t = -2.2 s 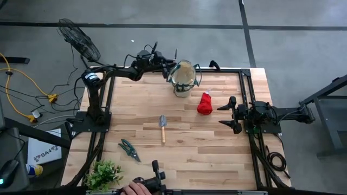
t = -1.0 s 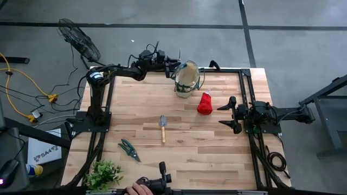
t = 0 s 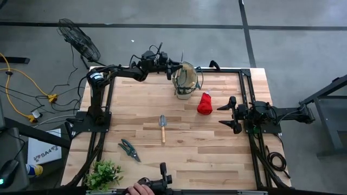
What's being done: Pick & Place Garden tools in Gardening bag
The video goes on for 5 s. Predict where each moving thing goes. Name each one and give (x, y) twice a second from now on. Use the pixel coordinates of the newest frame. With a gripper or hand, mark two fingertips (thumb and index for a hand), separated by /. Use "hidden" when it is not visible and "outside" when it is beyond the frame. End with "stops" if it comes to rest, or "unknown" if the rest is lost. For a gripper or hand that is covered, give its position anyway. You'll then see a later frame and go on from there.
small narrow metal trowel: (181, 63) (180, 63) (178, 63) (179, 64) (179, 65) (180, 67) (180, 68) (180, 68) (180, 70) (180, 72) (177, 73)
human hand: (155, 194)/(144, 185) (158, 194)/(144, 182) (160, 193)/(144, 179) (161, 194)/(146, 179) (162, 194)/(147, 179) (163, 194)/(148, 179) (163, 194)/(149, 179) (162, 194)/(149, 179) (161, 194)/(148, 179) stops
robot's left gripper: (181, 64)/(182, 65) (178, 61)/(179, 62) (178, 63)/(179, 65) (180, 66)/(180, 67) (179, 65)/(180, 66) (179, 68)/(180, 69) (179, 68)/(180, 70) (179, 67)/(180, 71) (180, 70)/(181, 74) stops

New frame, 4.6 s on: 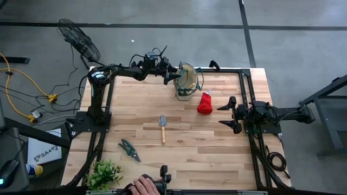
human hand: (160, 194)/(147, 178) (159, 194)/(146, 177) (158, 194)/(145, 178) (158, 194)/(145, 178) (156, 194)/(143, 179) (151, 194)/(139, 181) (144, 194)/(133, 184) (139, 194)/(128, 185) (143, 194)/(132, 184) (147, 194)/(137, 185) (148, 194)/(138, 186)
robot's left gripper: (180, 71)/(180, 76) (178, 69)/(178, 74) (179, 70)/(179, 74) (178, 68)/(179, 73) (178, 66)/(179, 71) (177, 63)/(178, 68) (173, 61)/(174, 65) (169, 62)/(169, 62) (169, 63)/(169, 63) (171, 65)/(171, 65) (172, 68)/(172, 68)

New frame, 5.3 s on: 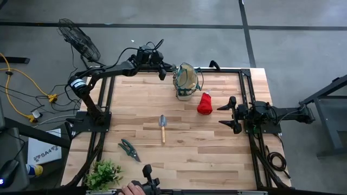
canvas gardening bag with green trim: (186, 82) (186, 82) (186, 82) (187, 84) (190, 87) (190, 87) (190, 87) (191, 87) (192, 89) stops
small narrow metal trowel: (176, 74) (176, 73) (176, 73) (176, 74) (177, 75) (177, 75) (178, 77) (180, 79) (181, 80) (183, 81) (184, 82)
human hand: (146, 194)/(137, 185) (146, 194)/(136, 186) (148, 194)/(137, 185) (148, 194)/(137, 185) (145, 194)/(135, 188) (145, 194)/(136, 191) (149, 194)/(140, 192) (152, 194)/(142, 192) (152, 194)/(142, 191) (152, 194)/(141, 191) (150, 194)/(139, 192)
robot's left gripper: (171, 66)/(171, 66) (171, 62)/(171, 62) (172, 61)/(172, 61) (172, 64)/(172, 64) (171, 62)/(171, 62) (173, 65)/(173, 65) (175, 69)/(175, 69) (174, 67)/(174, 67) (176, 71)/(176, 71) (177, 71)/(177, 71) (177, 71)/(179, 73)

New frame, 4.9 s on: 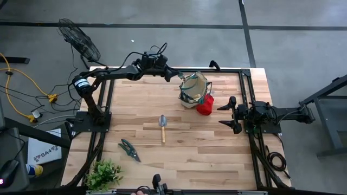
small shovel with wooden handle: (163, 128) (163, 128) (163, 128) (163, 128) (163, 128) (163, 128) (163, 128) (163, 128) (164, 128) (167, 128) (174, 128)
robot's left gripper: (177, 71)/(179, 73) (175, 69)/(177, 72) (163, 79)/(166, 82) (157, 96)/(161, 99) (153, 109)/(158, 111) (154, 121)/(160, 122) (160, 128)/(165, 129) (160, 127)/(165, 127) (161, 128)/(166, 129) (160, 128)/(164, 130) (161, 129)/(163, 130)

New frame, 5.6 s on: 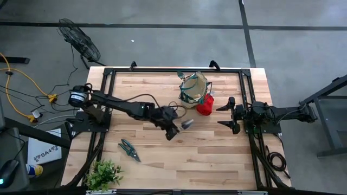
small shovel with wooden handle: (181, 128) (189, 123) (190, 120) (189, 118) (187, 117) (185, 116) (185, 116) (184, 116) stops
robot's left gripper: (178, 129)/(179, 130) (186, 126)/(186, 127) (188, 121)/(188, 121) (188, 121)/(187, 122) (186, 120)/(185, 120) (184, 119)/(183, 120) stops
robot's right gripper: (217, 122)/(216, 111) (222, 117)/(218, 108) (229, 110)/(223, 102) (220, 111)/(216, 103) (204, 108)/(200, 99) (201, 104)/(197, 95) (194, 109)/(188, 98) (194, 111)/(187, 99) (187, 113)/(182, 106) (187, 111)/(185, 108) (186, 110)/(186, 110)

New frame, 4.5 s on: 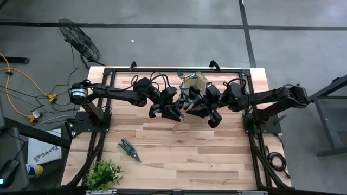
small shovel with wooden handle: (183, 116) (182, 118) (182, 119) (185, 115) (190, 105) (199, 93) (207, 84) (209, 81) (210, 81) (207, 81) (202, 81)
robot's left gripper: (183, 120)/(181, 120) (183, 119)/(181, 120) (185, 120)/(180, 122) (183, 121)/(179, 122) (184, 109)/(180, 111) (182, 101)/(179, 102) (175, 90)/(171, 90) (170, 85)/(167, 85) (169, 81)/(166, 82) stops
robot's right gripper: (187, 111)/(185, 108) (186, 110)/(186, 110) (184, 110)/(184, 110) (186, 109)/(186, 109) (193, 103)/(193, 103) (202, 87)/(202, 87) (209, 79)/(209, 79) (210, 77)/(210, 77) (214, 77)/(214, 77) (211, 78)/(211, 78) (210, 78)/(210, 78)

